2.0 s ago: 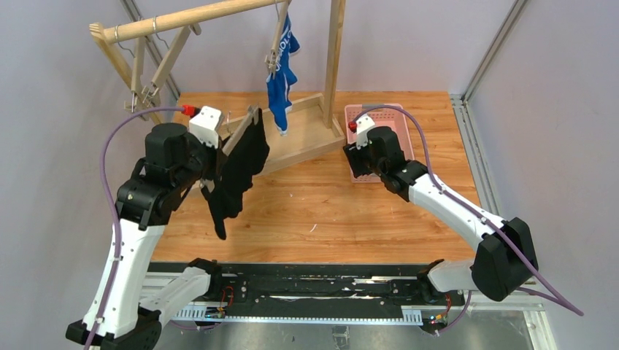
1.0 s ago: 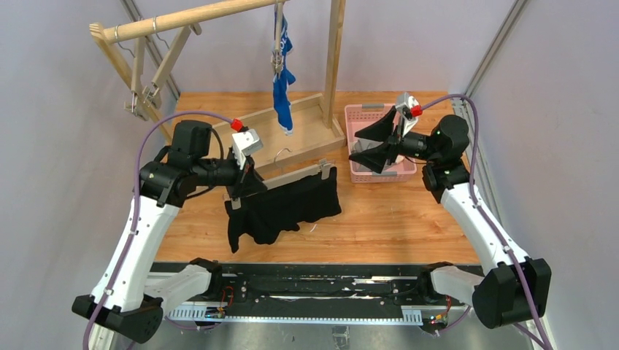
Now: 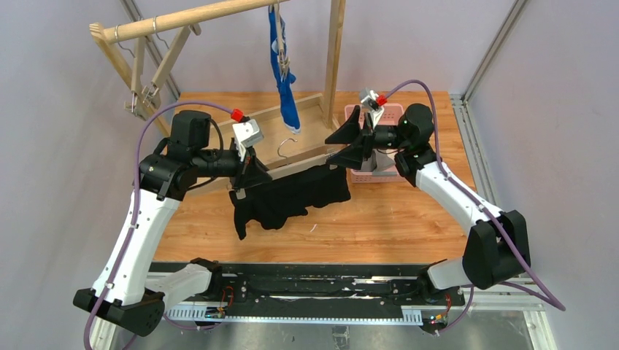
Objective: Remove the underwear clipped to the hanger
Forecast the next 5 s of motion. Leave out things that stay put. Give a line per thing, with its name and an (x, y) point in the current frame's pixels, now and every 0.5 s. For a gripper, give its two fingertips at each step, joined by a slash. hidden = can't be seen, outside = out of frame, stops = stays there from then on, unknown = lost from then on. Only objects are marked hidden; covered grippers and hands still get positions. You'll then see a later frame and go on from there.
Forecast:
black underwear: (288, 196) (278, 201) (244, 219) (269, 195) (285, 194) (289, 199) (293, 195) (297, 192) (300, 194) (305, 196) (309, 198)
wooden clip hanger: (288, 169) (289, 166) (291, 156) (294, 126) (303, 117) (309, 120) (312, 115) (315, 110) (313, 113) (323, 122) (328, 125)
robot's left gripper: (272, 177)/(272, 178) (273, 177)/(273, 177) (273, 171)/(274, 172) (279, 138)/(279, 138) (288, 135)/(288, 135) (294, 139)/(294, 140) (298, 136)/(298, 137) (300, 131)/(300, 131) (301, 135)/(305, 142) (288, 134)/(299, 149) (289, 157)/(296, 177)
robot's right gripper: (327, 159)/(325, 141) (325, 153)/(325, 151) (327, 155)/(328, 139) (343, 146)/(353, 129) (331, 125)/(334, 112) (319, 121)/(321, 106) (313, 114)/(313, 105) (311, 108)/(311, 106) (308, 113)/(308, 111) (320, 122)/(320, 119) (322, 123)/(322, 120)

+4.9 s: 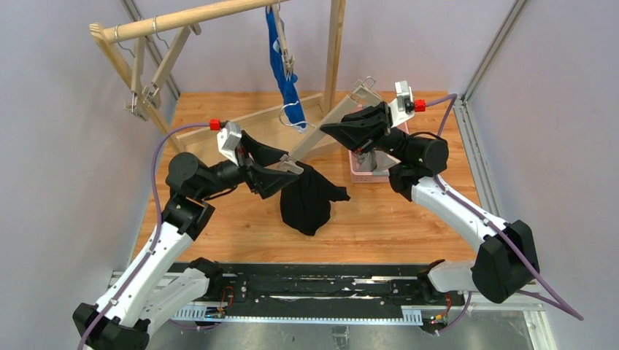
black underwear: (309, 198) (307, 199) (313, 220) stops
wooden clip hanger: (328, 125) (329, 123) (330, 122) (328, 124) (325, 126) (322, 125) (319, 125) (314, 125) (276, 128) (243, 141) (230, 129)
robot's left gripper: (290, 155)/(297, 174) (294, 160)/(298, 172) (296, 164)/(297, 169) (291, 148)/(295, 163) (297, 143)/(300, 155) (298, 146)/(301, 156) (299, 150)/(299, 151) (300, 152)/(300, 152) (257, 155)/(258, 155) (222, 173)/(223, 173) (226, 151)/(227, 151)
robot's right gripper: (322, 123)/(322, 121) (323, 123)/(323, 121) (324, 121)/(324, 119) (323, 123)/(323, 121) (319, 128)/(319, 125) (317, 127)/(317, 125) (314, 125)/(314, 123) (313, 132)/(313, 112) (309, 148)/(320, 130) (318, 212)/(331, 196) (321, 224)/(324, 220)

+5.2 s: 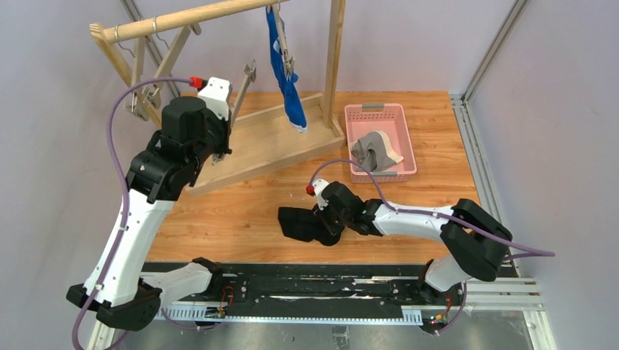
black underwear: (311, 223) (334, 184) (375, 140) (373, 139) (373, 145) stops
wooden clip hanger: (233, 111) (222, 68) (225, 59) (220, 56) (219, 56) (218, 56) (219, 61) (217, 54) (214, 47) (210, 49) (208, 55)
robot's left gripper: (227, 129)/(228, 129) (220, 83)/(221, 83) (219, 74)/(220, 74) (216, 71)/(216, 71) (216, 71)/(217, 71) (213, 71)/(214, 71) (216, 79)/(216, 79) (207, 62)/(208, 62) (213, 56)/(213, 56) (192, 58)/(206, 58) (181, 70)/(192, 72)
robot's right gripper: (322, 224)/(323, 223) (342, 164)/(344, 163) (396, 113)/(398, 113) (383, 122)/(384, 122) (377, 138)/(378, 137) (378, 148)/(396, 144) (381, 140)/(403, 137) (380, 139)/(403, 135) (377, 143)/(400, 138) (374, 143)/(398, 138) (368, 115)/(376, 113)

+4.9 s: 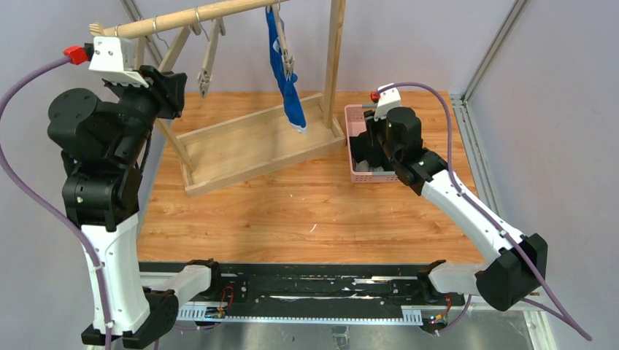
wooden clip hanger: (210, 55) (199, 55) hidden (193, 58) (185, 58) (173, 59) (173, 59) (172, 59) (171, 59) (174, 59) (204, 55)
blue underwear with white lettering: (285, 70) (285, 70) (285, 70) (284, 71) (284, 74) (283, 72) (285, 61) (288, 59) (283, 62) (276, 87) (269, 124)
wooden clip hanger: (282, 40) (282, 40) (282, 40) (282, 40) (279, 38) (279, 35) (281, 27) (281, 24) (275, 29) (274, 54) (268, 95)
robot's left gripper: (175, 71)/(186, 72) (245, 54)/(254, 58) (256, 33)/(271, 37) (268, 31)/(284, 33) (261, 31)/(280, 33) (265, 32)/(284, 34) (279, 38)/(280, 38) (279, 37)/(280, 37) (272, 31)/(273, 32) (269, 67)/(270, 67) (260, 107)/(261, 108)
robot's right gripper: (369, 123)/(381, 120) (342, 106)/(345, 105) (323, 110)/(325, 109) (297, 120)/(298, 119) (294, 121)/(295, 120) (294, 121)/(295, 120) (296, 126)/(297, 125) (301, 131)/(302, 130) (304, 133)/(306, 132) (309, 134)/(310, 132) (322, 132)/(329, 127)

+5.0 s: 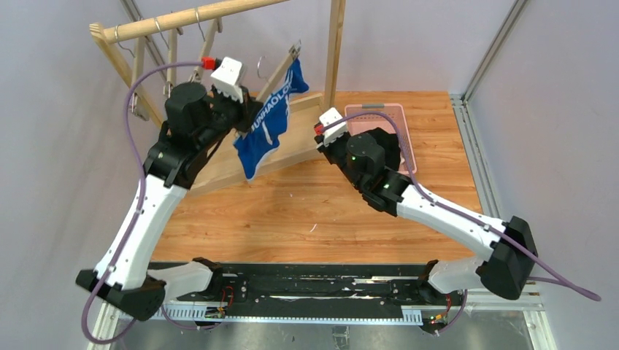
blue underwear with white lettering: (268, 120) (279, 193) (290, 205) (294, 208) (296, 207) (297, 206) (272, 225) (268, 222) (280, 204) (287, 195) (294, 191)
wooden clip hanger: (267, 90) (278, 165) (294, 177) (297, 181) (298, 179) (300, 177) (302, 179) (301, 169) (306, 144) (315, 130) (319, 122)
robot's left gripper: (261, 103)/(262, 103) (268, 174)/(269, 175) (279, 188)/(280, 188) (282, 191)/(282, 192) (284, 187)/(284, 188) (286, 186)/(286, 187) (286, 188)/(286, 189) (285, 180)/(285, 181) (292, 151)/(292, 152) (302, 147)/(303, 148) (305, 141)/(305, 141)
robot's right gripper: (320, 133)/(327, 128) (346, 146)/(363, 129) (341, 174)/(350, 146) (340, 177)/(343, 150) (338, 176)/(338, 156) (337, 174)/(337, 156) (338, 169)/(338, 161) (342, 161)/(351, 140) (344, 153)/(353, 139) (331, 133)/(337, 119) (332, 120)/(334, 106)

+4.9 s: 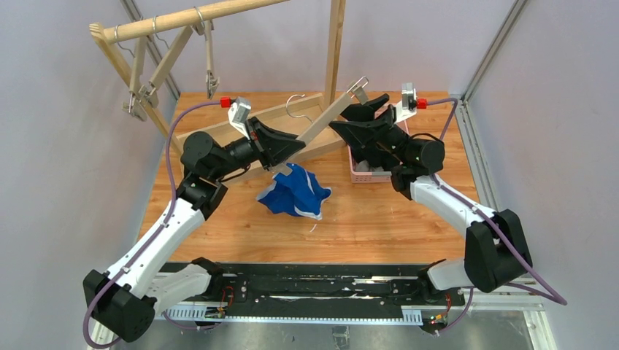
blue underwear with white lettering: (294, 191) (297, 188) (298, 186) (299, 187) (303, 188) (303, 186) (308, 209) (309, 214) stops
robot's left gripper: (304, 141)/(304, 142) (309, 137)/(309, 138) (310, 132)/(310, 133) (304, 134)/(311, 148) (292, 140)/(304, 157) (295, 154)/(301, 162) (296, 155)/(300, 163) (300, 142)/(305, 152) (304, 146)/(307, 153) (309, 153)/(309, 154) (295, 145)/(295, 146)
robot's right gripper: (331, 121)/(334, 106) (327, 113)/(328, 104) (325, 106)/(325, 104) (322, 113)/(322, 111) (328, 116)/(328, 114) (328, 117)/(328, 115) (329, 118)/(329, 115) (328, 120)/(328, 118) (328, 120)/(328, 118) (327, 120)/(327, 118) (319, 141)/(322, 125)

